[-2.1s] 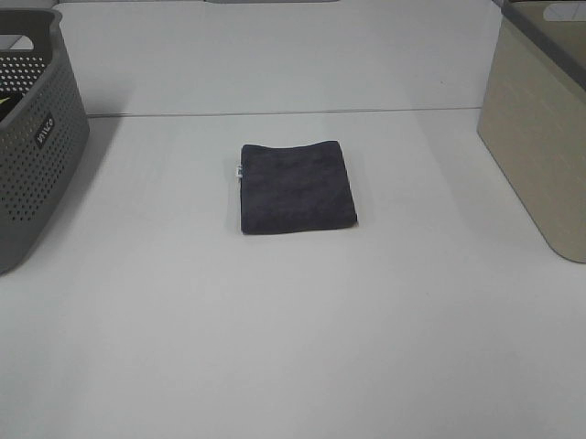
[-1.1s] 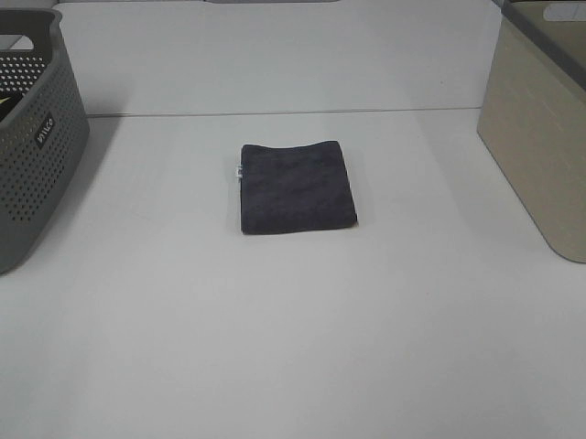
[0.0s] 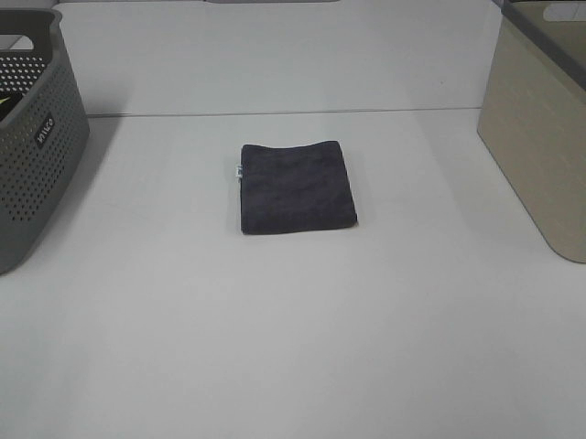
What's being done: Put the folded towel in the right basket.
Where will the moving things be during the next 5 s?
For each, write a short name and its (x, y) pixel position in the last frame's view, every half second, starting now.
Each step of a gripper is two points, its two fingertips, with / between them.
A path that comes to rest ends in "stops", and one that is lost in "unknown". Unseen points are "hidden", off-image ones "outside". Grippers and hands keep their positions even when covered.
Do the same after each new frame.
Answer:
black robot gripper: outside outside outside outside outside outside (446, 39)/(503, 52) (346, 106)/(393, 120) (323, 153)/(362, 167) (321, 162)/(354, 170) (319, 170)/(345, 173)

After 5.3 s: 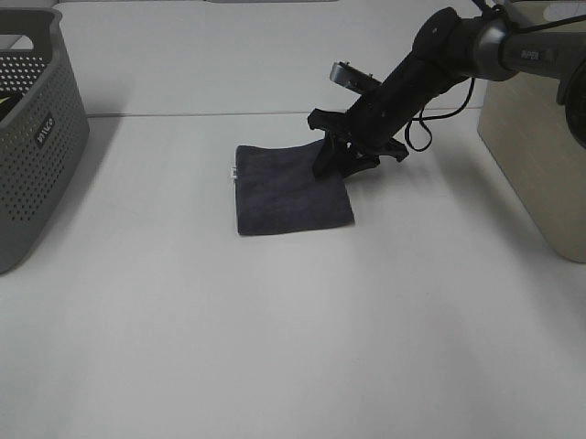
dark folded towel: (292, 188) (300, 176) (313, 154) (380, 62) (446, 3) hidden hidden hidden hidden hidden hidden
black robot gripper: (318, 175)/(341, 175) (321, 150)/(335, 149) (327, 114)/(333, 113) (346, 44)/(351, 44) outside outside outside outside outside outside outside

